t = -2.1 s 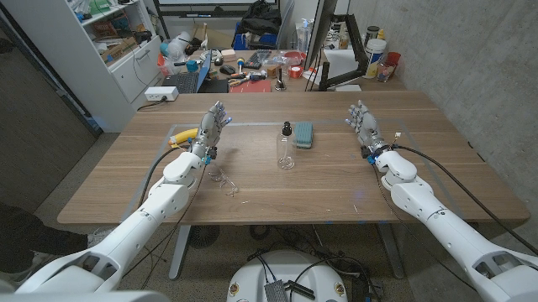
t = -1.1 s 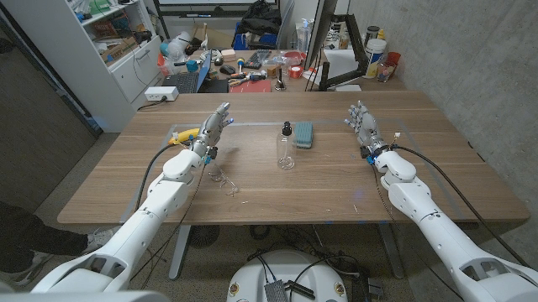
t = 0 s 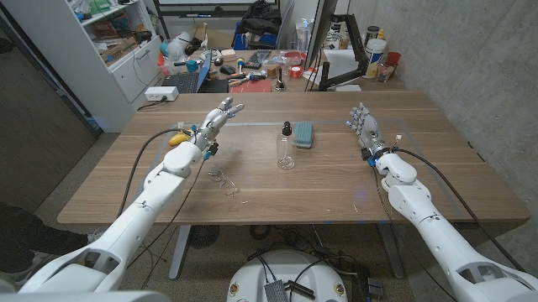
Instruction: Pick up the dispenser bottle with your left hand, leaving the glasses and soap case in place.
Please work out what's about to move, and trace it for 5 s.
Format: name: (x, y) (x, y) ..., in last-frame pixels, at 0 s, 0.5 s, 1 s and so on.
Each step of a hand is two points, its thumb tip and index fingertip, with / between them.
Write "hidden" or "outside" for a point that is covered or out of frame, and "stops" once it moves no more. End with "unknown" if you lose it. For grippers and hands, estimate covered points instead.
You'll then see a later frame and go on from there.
left robot hand: (243, 106)/(230, 97) (249, 108)/(235, 93) (256, 111)/(243, 93) (261, 115)/(249, 95) (265, 119)/(255, 97) (267, 123)/(261, 100) (269, 126)/(266, 103) (272, 128)/(270, 104) (274, 128)/(275, 105) (277, 130)/(280, 106) (279, 133)/(283, 110)

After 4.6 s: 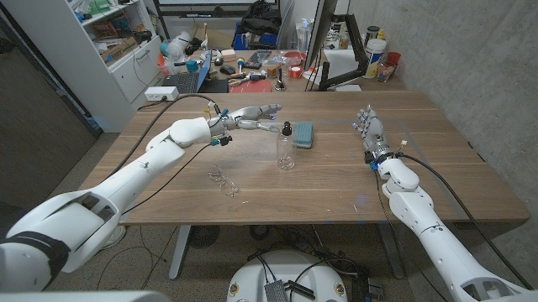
left robot hand: (278, 130)/(282, 107) (279, 135)/(283, 111) (280, 139)/(285, 115) (281, 143)/(287, 119) (284, 144)/(292, 121) (287, 144)/(297, 122) (290, 145)/(301, 125) (291, 146)/(304, 128) stops

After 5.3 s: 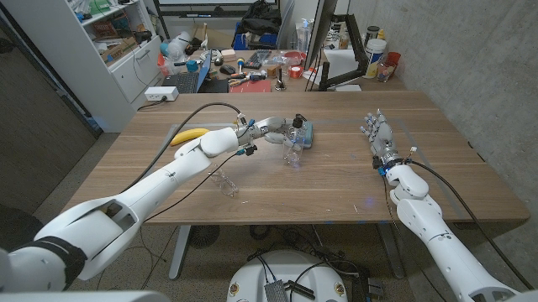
clear dispenser bottle with black pump: (294, 141) (293, 138) (292, 133) (291, 129) (290, 125) (289, 122) (288, 119) (288, 117) (287, 115) (286, 112) (285, 110)
left robot hand: (291, 143)/(303, 130) (291, 141)/(303, 127) (290, 137)/(301, 122) (290, 133)/(300, 118) (289, 129)/(298, 114) (288, 127)/(297, 110) (287, 124)/(295, 106) (287, 122)/(293, 102) (285, 119)/(292, 99) (284, 116)/(291, 95) (283, 114)/(290, 93)

